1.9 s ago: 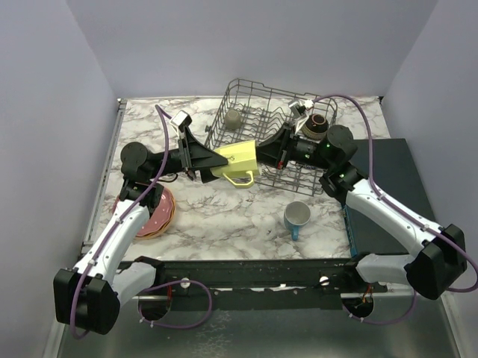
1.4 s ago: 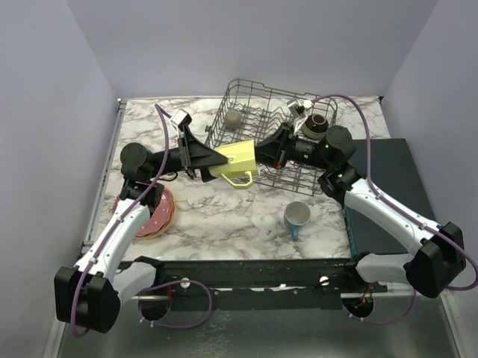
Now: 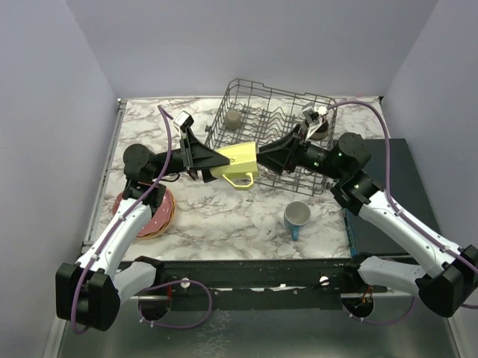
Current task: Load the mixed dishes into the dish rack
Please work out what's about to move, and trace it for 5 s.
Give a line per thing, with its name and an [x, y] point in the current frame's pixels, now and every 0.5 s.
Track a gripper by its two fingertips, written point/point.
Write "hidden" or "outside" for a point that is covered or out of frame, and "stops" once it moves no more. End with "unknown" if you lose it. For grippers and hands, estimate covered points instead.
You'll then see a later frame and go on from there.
yellow mug: [236, 163] [238, 159] [240, 153] [242, 140] [237, 136] [234, 132] [233, 134] [231, 136] stops
robot's left gripper: [233, 168]/[228, 158] [234, 166]/[231, 155] [236, 162]/[236, 150] [230, 145]/[239, 136] [216, 136]/[232, 129] [219, 132]/[240, 128] [220, 126]/[241, 127] [217, 131]/[238, 134] stops
robot's right gripper: [253, 155]/[256, 149] [266, 158]/[272, 151] [279, 162]/[287, 156] [293, 164]/[304, 160] [299, 168]/[312, 165] [300, 170]/[314, 167] [300, 171]/[314, 168] [298, 171]/[312, 168] [296, 171]/[310, 168] [293, 171]/[307, 168] [290, 172]/[303, 169]

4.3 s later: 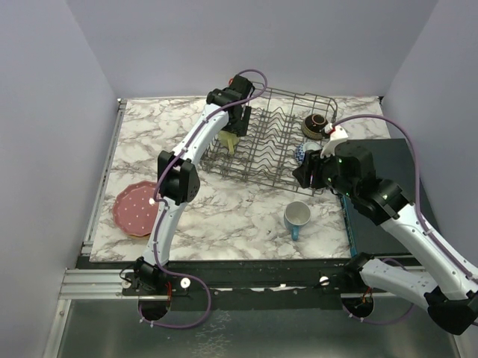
robot's left gripper: [216, 131]/[236, 135] [216, 131]/[236, 136] [216, 130]/[236, 135] [216, 130]/[236, 135] [216, 129]/[235, 135] [215, 126]/[238, 132] [214, 122]/[237, 128] [217, 124]/[241, 131] [219, 133]/[245, 139] [222, 149]/[248, 152] [223, 169]/[247, 171]
robot's right gripper: [294, 171]/[308, 168] [291, 171]/[304, 168] [288, 172]/[303, 169] [286, 173]/[302, 169] [284, 173]/[301, 169] [283, 174]/[301, 170] [282, 174]/[300, 170] [283, 176]/[301, 172] [288, 185]/[307, 182] [295, 197]/[315, 197] [299, 211]/[317, 213]

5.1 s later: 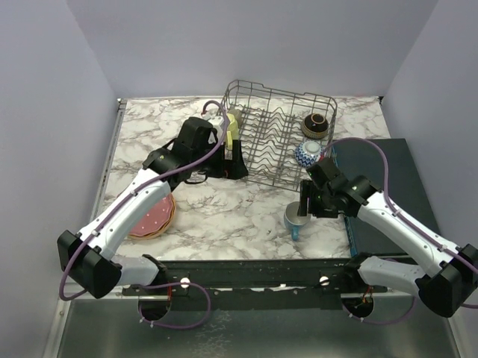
blue floral mug: [297, 217] [297, 217] [295, 219] [292, 214] [288, 209] [278, 197] [264, 184] [254, 174] [246, 175] [241, 173] [239, 171]
robot's left gripper: [224, 170]/[247, 172] [226, 186]/[248, 187] [227, 189]/[249, 188] [228, 189]/[249, 189] [231, 190]/[251, 189] [225, 183]/[241, 177] [224, 181]/[235, 172] [229, 179]/[235, 169] [231, 172]/[233, 162] stops
robot's right gripper: [300, 213]/[318, 215] [301, 217]/[315, 218] [308, 220]/[309, 220] [309, 219]/[309, 219] [304, 211]/[304, 211] [294, 198]/[294, 198] [280, 183]/[280, 183] [269, 174]/[269, 174] [260, 175]/[260, 175] [254, 173]/[254, 173] [251, 173]/[251, 173]

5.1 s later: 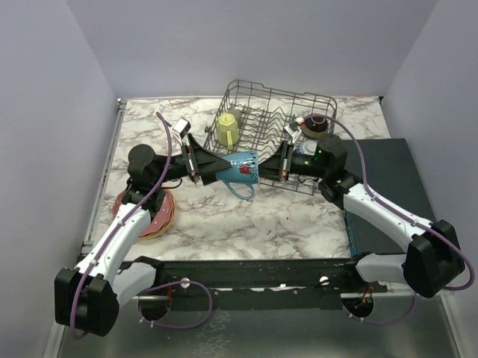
blue floral mug: [239, 171] [236, 169] [235, 168] [236, 168] [238, 170] [238, 169] [240, 165] [239, 156] [232, 145] [229, 144] [227, 145]
robot's left gripper: [231, 171]/[231, 163] [232, 171]/[231, 163] [232, 171]/[232, 163] [232, 170]/[232, 163] [233, 171]/[233, 164] [233, 171]/[233, 164] [235, 166]/[236, 158] [232, 157]/[239, 149] [220, 142]/[234, 140] [212, 136]/[229, 139] [213, 136]/[230, 145]
robot's right gripper: [250, 173]/[250, 173] [247, 170]/[247, 170] [247, 170]/[247, 170] [247, 170]/[247, 170] [249, 172]/[250, 173] [254, 173]/[256, 175] [267, 174]/[270, 176] [275, 176]/[280, 177] [279, 178]/[285, 178] stops

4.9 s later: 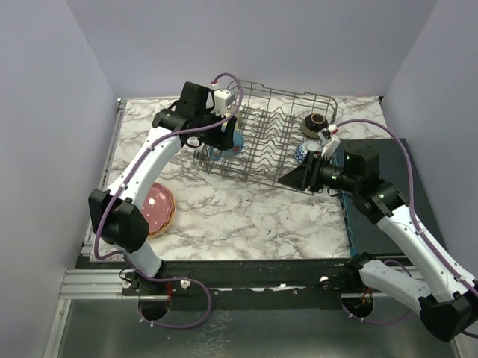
blue floral mug: [227, 145] [226, 145] [224, 147] [223, 149] [223, 152] stops
robot's left gripper: [214, 136]/[232, 145] [215, 136]/[232, 147] [214, 136]/[230, 148] [215, 139]/[230, 151] [215, 144]/[230, 155] [215, 147]/[230, 158] [216, 145]/[230, 156] [215, 145]/[229, 156] [213, 144]/[230, 157] [213, 142]/[231, 156] [212, 138]/[231, 153]

